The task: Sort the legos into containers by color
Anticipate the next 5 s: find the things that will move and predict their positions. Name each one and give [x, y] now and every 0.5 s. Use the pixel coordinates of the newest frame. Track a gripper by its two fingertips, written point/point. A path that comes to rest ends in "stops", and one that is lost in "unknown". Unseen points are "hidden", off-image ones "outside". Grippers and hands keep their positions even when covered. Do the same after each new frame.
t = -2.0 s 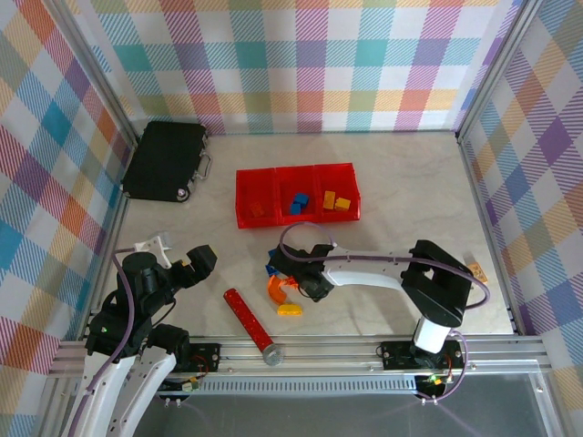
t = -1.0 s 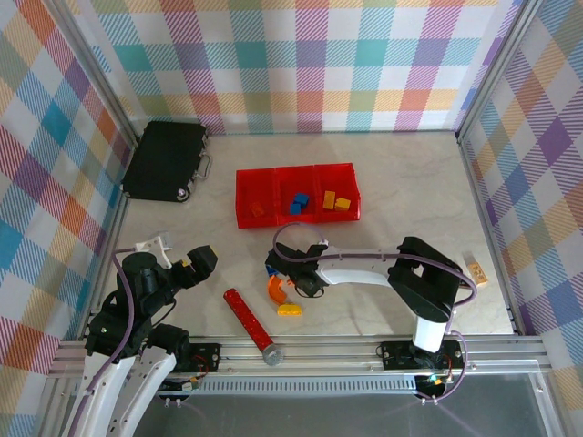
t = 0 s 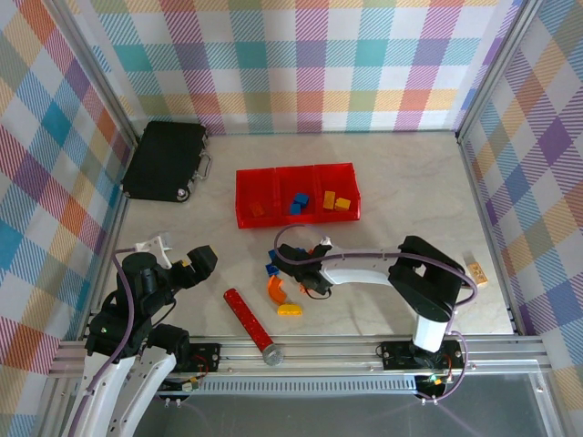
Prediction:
long dark orange lego piece: [306, 271] hidden [314, 192] [276, 186] [262, 191] [258, 195] [257, 197] stops
robot's left gripper: [186, 261]/[212, 250] [186, 261]/[212, 250] [186, 261]/[212, 250] [186, 262]/[212, 250] [186, 262]/[212, 250] [186, 262]/[212, 250] [185, 264]/[212, 251] [186, 264]/[212, 251] [202, 267]/[230, 257] [255, 255]/[288, 259] [290, 247]/[315, 253]
robot's right gripper: [309, 269]/[320, 276] [321, 251]/[331, 254] [306, 189]/[316, 189] [260, 175]/[269, 172] [256, 195]/[264, 192] [251, 195]/[261, 193] [248, 193]/[262, 190] [243, 176]/[260, 173] [283, 190]/[309, 185] [350, 215]/[384, 215] [363, 238]/[398, 240]

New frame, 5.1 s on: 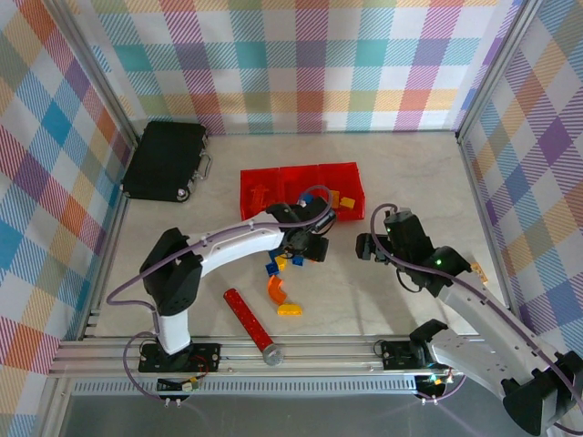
blue lego brick: [299, 257] [299, 257] [299, 257] [299, 257] [299, 257] [298, 256] [297, 256] hidden hidden [298, 187] [308, 186]
robot's left gripper: [293, 246]/[317, 252] [292, 247]/[311, 252] [291, 249]/[310, 253] [289, 250]/[306, 253] [290, 250]/[304, 252] [293, 251]/[302, 253] [292, 241]/[301, 241] [299, 179]/[308, 178] [297, 176]/[306, 175] [292, 168]/[310, 168] [268, 170]/[294, 172]
robot's right gripper: [364, 242]/[398, 244] [364, 245]/[398, 247] [364, 247]/[397, 249] [365, 249]/[399, 250] [366, 249]/[400, 251] [366, 250]/[400, 251] [367, 249]/[401, 251] [367, 250]/[401, 251] [366, 250]/[400, 252] [366, 249]/[400, 251] [357, 252]/[389, 253]

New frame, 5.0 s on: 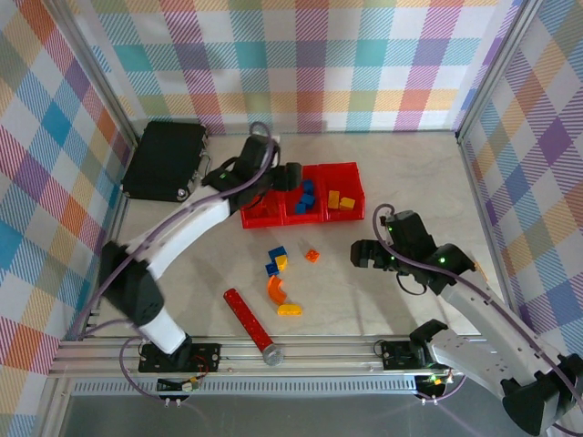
long rounded yellow lego brick: [290, 310] [290, 310] [290, 310] [290, 310] hidden hidden hidden [311, 220] [324, 179] hidden hidden
robot's left gripper: [268, 170]/[295, 171] [244, 235]/[271, 236] [220, 255]/[248, 250] [184, 276]/[209, 264] [174, 283]/[200, 269] [174, 283]/[200, 269] [174, 283]/[200, 269] [180, 280]/[209, 269] [202, 277]/[235, 271] [208, 279]/[240, 274] [213, 281]/[246, 275]
robot's right gripper: [357, 252]/[389, 253] [331, 260]/[360, 263] [296, 301]/[316, 281] [296, 321]/[298, 292] [291, 327]/[287, 303] [290, 324]/[287, 307] [292, 309]/[292, 300] [308, 211]/[312, 203] [330, 185]/[336, 180] [338, 188]/[345, 185] [332, 188]/[346, 182]

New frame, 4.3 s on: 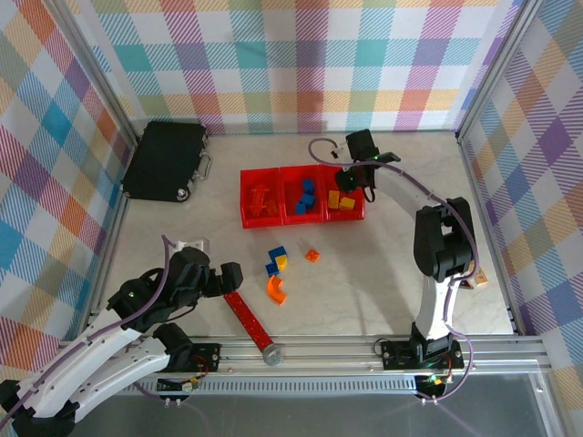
curved orange lego arch: [276, 290] [276, 290] [276, 290] [276, 290] [276, 290] [276, 290] [276, 290] [276, 290] [277, 290] [277, 289] [270, 261]
robot's left gripper: [204, 277]/[237, 271] [213, 279]/[244, 274] [220, 284]/[252, 277] [243, 283]/[275, 283] [264, 282]/[293, 281] [261, 280]/[290, 279] [259, 282]/[285, 281] [263, 283]/[283, 282] [267, 282]/[280, 282] [268, 282]/[279, 282] [268, 264]/[279, 264]
robot's right gripper: [341, 183]/[347, 180] [334, 191]/[346, 186] [332, 186]/[348, 181] [343, 200]/[362, 197] [348, 220]/[368, 216] stops

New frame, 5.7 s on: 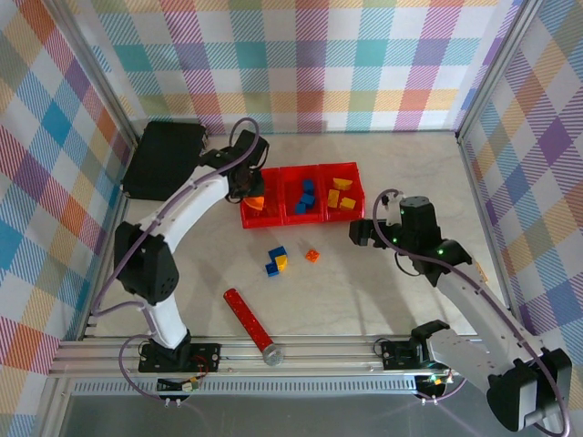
curved orange lego arch: [253, 197] [263, 189] [258, 203] [256, 206] [256, 206] [256, 206] [256, 206] [256, 206] [256, 206] [256, 206] hidden
robot's left gripper: [242, 189]/[252, 189] [255, 182]/[264, 182] [249, 185]/[270, 185] [239, 179]/[270, 177] [294, 228]/[322, 240] [305, 251]/[331, 266] [303, 251]/[326, 263] [299, 250]/[318, 258] [307, 253]/[318, 257] [309, 253]/[316, 256] [291, 228]/[299, 230]
robot's right gripper: [354, 226]/[383, 224] [366, 223]/[399, 222] [367, 224]/[400, 223] [368, 226]/[401, 227] [382, 224]/[415, 227] [390, 235]/[423, 240] [388, 239]/[421, 244] stops

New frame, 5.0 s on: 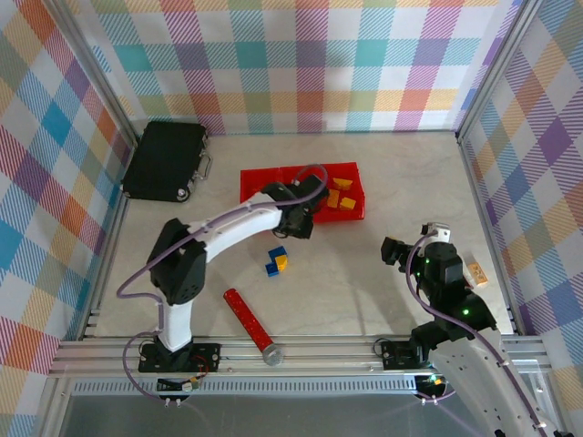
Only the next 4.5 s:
robot's left gripper: [291, 227]/[298, 229] [253, 187]/[260, 187] [257, 182]/[266, 181] [246, 183]/[276, 183] [230, 192]/[262, 189] [218, 238]/[249, 233] [196, 256]/[228, 248] [181, 260]/[212, 250] stops
robot's right gripper: [391, 239]/[424, 245] [389, 239]/[423, 245] [390, 240]/[423, 246] [390, 240]/[423, 246] [389, 242]/[421, 250] [359, 234]/[386, 246] [298, 248]/[328, 254] [272, 257]/[303, 251] [275, 262]/[303, 255] [280, 261]/[304, 252]

